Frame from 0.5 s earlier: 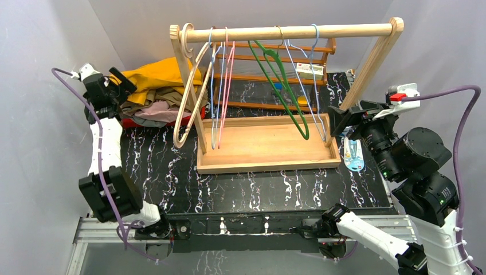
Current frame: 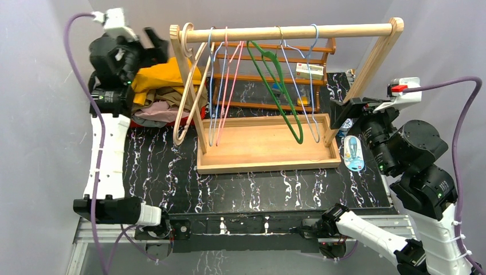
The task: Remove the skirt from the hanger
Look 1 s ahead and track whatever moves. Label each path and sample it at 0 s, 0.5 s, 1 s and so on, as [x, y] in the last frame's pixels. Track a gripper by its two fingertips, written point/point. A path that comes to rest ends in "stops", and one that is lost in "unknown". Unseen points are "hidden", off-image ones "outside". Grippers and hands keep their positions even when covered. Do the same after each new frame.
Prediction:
robot's left gripper: [138, 45]/[165, 41] [113, 27]/[148, 27] [112, 41]/[153, 64]
robot's right gripper: [330, 98]/[361, 97] [338, 87]/[372, 85] [345, 82]/[380, 80]

